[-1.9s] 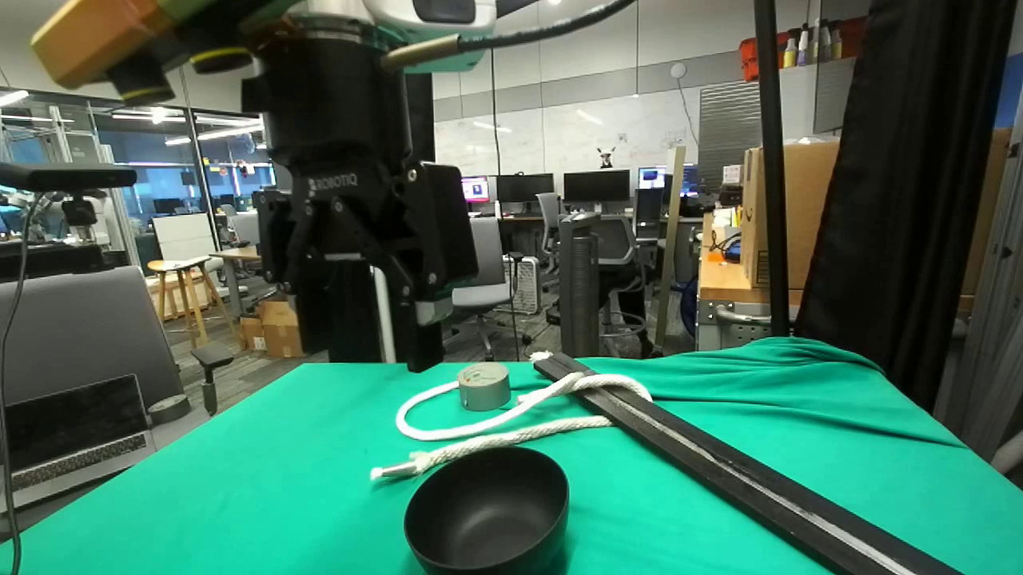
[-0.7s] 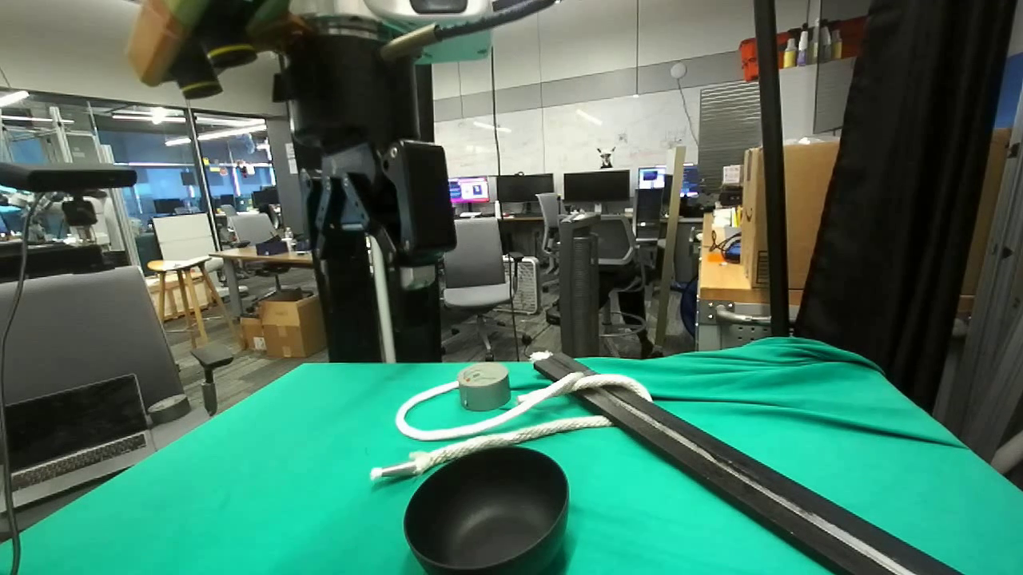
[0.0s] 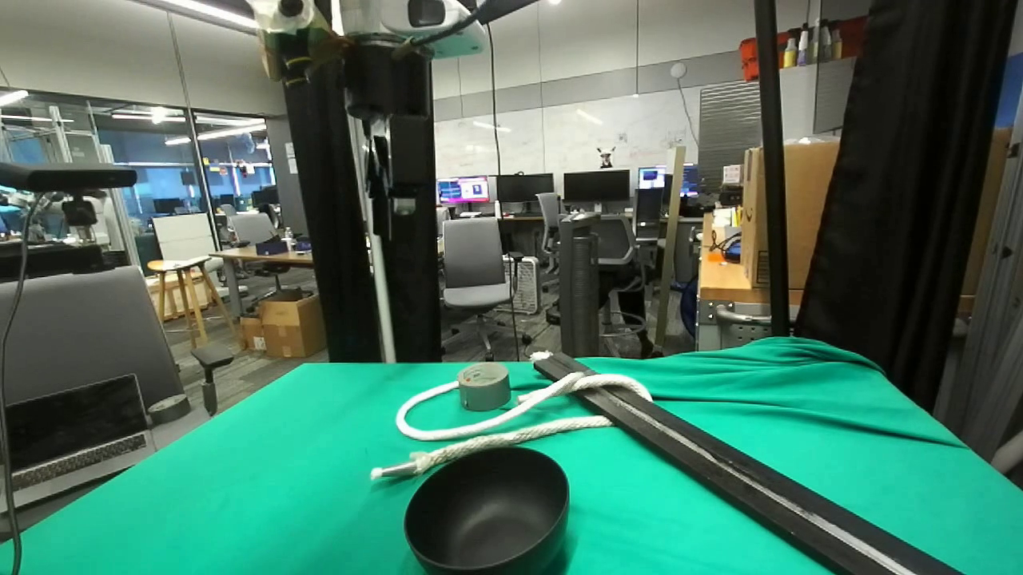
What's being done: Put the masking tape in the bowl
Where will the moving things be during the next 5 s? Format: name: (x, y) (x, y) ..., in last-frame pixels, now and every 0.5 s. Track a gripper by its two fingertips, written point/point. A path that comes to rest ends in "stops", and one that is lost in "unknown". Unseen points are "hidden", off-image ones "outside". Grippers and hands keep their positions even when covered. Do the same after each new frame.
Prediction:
gripper: (403, 241)/(385, 234) (430, 256)/(421, 245) (438, 277)/(437, 265) (435, 305)/(435, 298) (462, 272)/(459, 263) (450, 270)/(452, 254) (447, 301)/(452, 281) (452, 329)/(457, 308) (456, 360)/(461, 340) (456, 382)/(465, 362) (462, 398)/(476, 378)

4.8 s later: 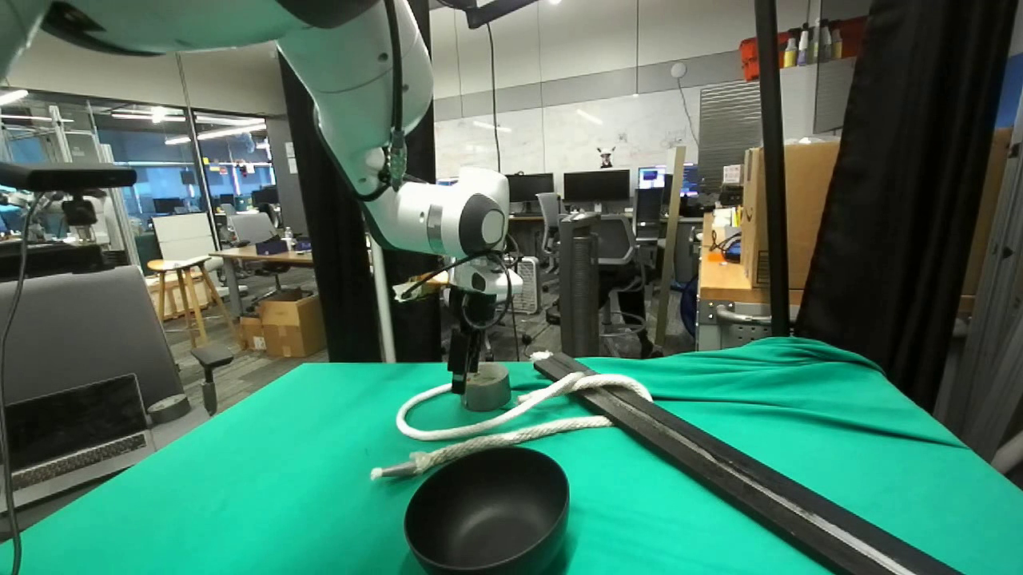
gray roll of masking tape: (484, 387) (484, 387) (484, 387) (481, 389) (480, 375) (462, 306) (453, 281) (461, 324) (468, 378) (482, 414) (500, 487)
gripper: (459, 392)/(472, 372) (465, 406)/(479, 387) (468, 413)/(477, 400) (473, 404)/(476, 401) (474, 391)/(476, 388) (465, 313)/(466, 310) (454, 283)/(453, 282) (477, 337)/(474, 335) (479, 396)/(475, 393) (496, 435)/(492, 430) (504, 474)/(499, 464)

